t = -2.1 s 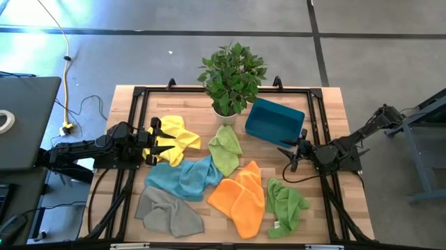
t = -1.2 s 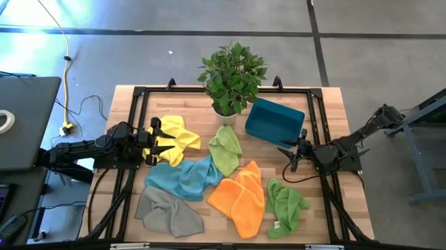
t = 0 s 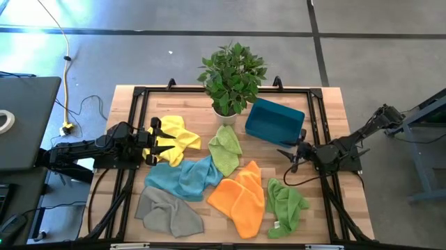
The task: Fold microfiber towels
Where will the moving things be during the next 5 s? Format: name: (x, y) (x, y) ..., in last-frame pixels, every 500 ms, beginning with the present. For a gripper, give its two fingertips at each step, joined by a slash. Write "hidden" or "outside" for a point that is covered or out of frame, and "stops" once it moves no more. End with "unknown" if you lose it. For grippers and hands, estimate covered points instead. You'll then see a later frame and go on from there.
robot's right gripper: (277, 149)/(278, 143) (278, 146)/(280, 139) (280, 132)/(283, 125) (266, 128)/(268, 121) (247, 151)/(247, 145) (234, 165)/(234, 158) (226, 188)/(226, 182) (238, 196)/(240, 190) (238, 196)/(240, 189) (233, 195)/(233, 188) (236, 193)/(237, 186)

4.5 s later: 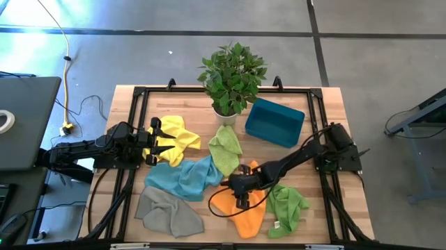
orange towel: (242, 199) (249, 200) (255, 201) (290, 199) stops
dark green towel: (285, 208) (287, 209) (289, 210) (308, 225) stops
robot's left gripper: (176, 138)/(175, 146) (176, 138)/(175, 146) (176, 138)/(175, 146) (176, 138)/(175, 146) (176, 138)/(175, 146) (176, 138)/(175, 146) (176, 138)/(175, 146) (172, 134)/(171, 142) (169, 133)/(168, 141) (180, 136)/(179, 143) (196, 154)/(195, 161)
robot's right gripper: (233, 195)/(233, 188) (236, 193)/(237, 186) (257, 193)/(259, 187) (291, 194)/(293, 187) (293, 189)/(295, 182) (260, 168)/(262, 161) (258, 154)/(261, 148) (248, 158)/(251, 152) (238, 158)/(240, 152) (228, 157)/(230, 151) (227, 158)/(229, 152)

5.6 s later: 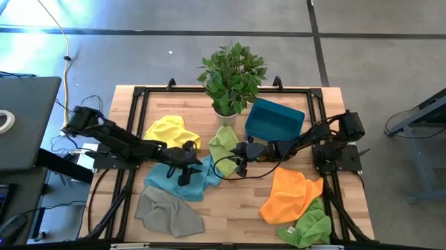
light green towel: (225, 150) (225, 150) (220, 149) (219, 149) (219, 149) (218, 149) (216, 150) (214, 151) (211, 153) (208, 153) (205, 153)
blue towel: (184, 178) (181, 178) (170, 173) (164, 167) stops
yellow towel: (171, 140) (171, 140) (168, 137) (163, 135) stops
robot's left gripper: (203, 166)/(202, 172) (195, 170)/(195, 176) (180, 161)/(180, 167) (173, 151)/(174, 158) (184, 150)/(185, 156) (193, 152)/(194, 159) (193, 152)/(194, 159) (195, 152)/(196, 159) (197, 152)/(198, 159) (198, 145)/(200, 152) (198, 141)/(201, 147)
robot's right gripper: (228, 159)/(230, 152) (230, 159)/(232, 153) (230, 159)/(232, 153) (229, 159)/(230, 153) (228, 152)/(232, 146) (225, 143)/(230, 139) (218, 146)/(222, 141) (220, 144)/(220, 144) (213, 149)/(213, 149) (204, 141)/(204, 141) (201, 134)/(201, 134)

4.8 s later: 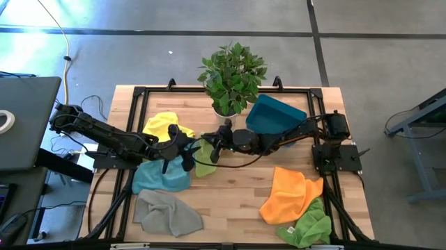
robot's left gripper: (198, 140)/(201, 147) (200, 145)/(203, 151) (206, 149)/(208, 156) (205, 146)/(208, 153) (206, 145)/(209, 149) (209, 153)/(209, 153) (200, 170)/(200, 170) stops
robot's right gripper: (202, 135)/(202, 135) (203, 130)/(203, 130) (204, 128)/(204, 128) (205, 127)/(205, 127) (205, 127)/(205, 127) (203, 131)/(203, 130) (219, 157)/(220, 151) (216, 149)/(218, 143) (212, 151)/(213, 145) (208, 153)/(209, 147) (208, 149)/(209, 143)

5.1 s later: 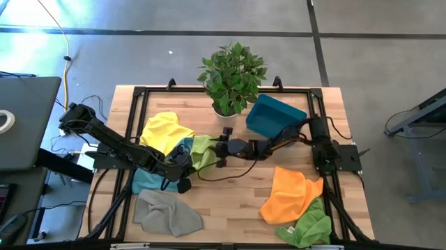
light green towel: (203, 152) (203, 152) (204, 153) (209, 157) (216, 155) (222, 151) (226, 145) (228, 143) (229, 140) (231, 130) (231, 134)
robot's left gripper: (197, 171)/(197, 171) (197, 171)/(197, 171) (197, 170)/(197, 170) (197, 152)/(197, 152) (201, 157)/(201, 157) (196, 143)/(196, 144) (200, 124)/(200, 124) (201, 121)/(201, 121) (201, 129)/(201, 129) (200, 112)/(200, 112) (202, 136)/(202, 136)
robot's right gripper: (209, 146)/(210, 140) (210, 146)/(211, 141) (212, 145)/(212, 144) (225, 140)/(225, 140) (236, 139)/(236, 139) (240, 137)/(240, 137) (249, 135)/(249, 135) (251, 137)/(251, 137) (255, 134)/(255, 134) (262, 121)/(262, 121) (262, 138)/(262, 138)

